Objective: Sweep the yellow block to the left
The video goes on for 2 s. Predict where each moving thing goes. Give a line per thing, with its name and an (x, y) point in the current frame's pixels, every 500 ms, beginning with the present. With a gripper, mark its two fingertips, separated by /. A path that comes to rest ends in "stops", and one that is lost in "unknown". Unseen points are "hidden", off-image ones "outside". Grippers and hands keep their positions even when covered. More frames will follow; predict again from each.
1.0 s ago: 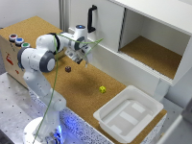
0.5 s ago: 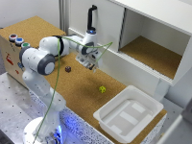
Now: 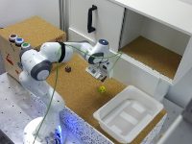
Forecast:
gripper: (105, 78)/(96, 73) (110, 86)/(102, 80) (109, 88)/(105, 86) (107, 88)/(107, 88) (104, 87)/(104, 87)

